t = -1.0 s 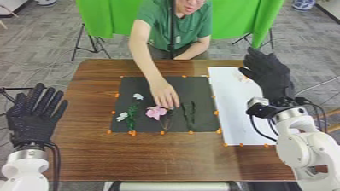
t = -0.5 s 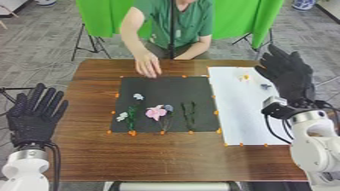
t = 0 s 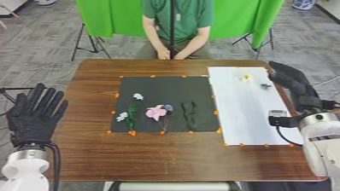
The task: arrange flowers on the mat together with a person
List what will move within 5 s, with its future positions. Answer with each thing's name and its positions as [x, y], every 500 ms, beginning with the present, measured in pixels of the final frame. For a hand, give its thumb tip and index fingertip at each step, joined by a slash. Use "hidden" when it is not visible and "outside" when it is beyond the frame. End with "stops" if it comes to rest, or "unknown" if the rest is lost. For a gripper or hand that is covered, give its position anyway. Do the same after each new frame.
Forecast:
blue-grey flower head: [265, 86] [265, 86] [265, 86] hidden hidden hidden [181, 87] [178, 98] [182, 96] [186, 99] [189, 101]
right robot hand: [269, 76]/[270, 70] [264, 82]/[268, 70] [259, 87]/[266, 70] [258, 91]/[262, 77] [258, 92]/[257, 86] [243, 88]/[241, 83] [194, 89]/[190, 83] [181, 100]/[177, 93] [185, 99]/[181, 92] [187, 101]/[185, 94] [191, 97]/[188, 89]

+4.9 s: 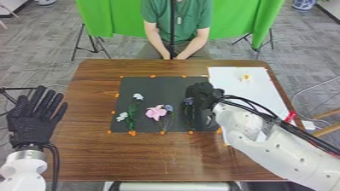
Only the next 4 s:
cream and yellow flower head: [244, 78] hidden [244, 78] [244, 78] [243, 80] [236, 87] [224, 96] [211, 106] [203, 111]
left robot hand: [66, 104]/[61, 94] [66, 103]/[61, 93] [65, 102]/[61, 93] [66, 101]/[62, 92] [67, 100]/[64, 91] [68, 99]/[66, 90] [67, 99]/[65, 89] stops
right robot hand: [190, 102]/[186, 95] [197, 77]/[195, 64] [234, 66]/[235, 60] [246, 73]/[249, 66] [252, 79]/[256, 71] [250, 81]/[253, 74] [246, 81]/[249, 75] [242, 81]/[244, 75] [240, 81]/[242, 75]
human hand on the left: [169, 55]/[168, 59] [169, 55]/[168, 59] [169, 55]/[168, 59] [218, 62]/[214, 67] [246, 72]/[241, 76] [240, 73]/[235, 76] [226, 54]/[225, 59] [213, 36]/[214, 42] [205, 24]/[208, 32]

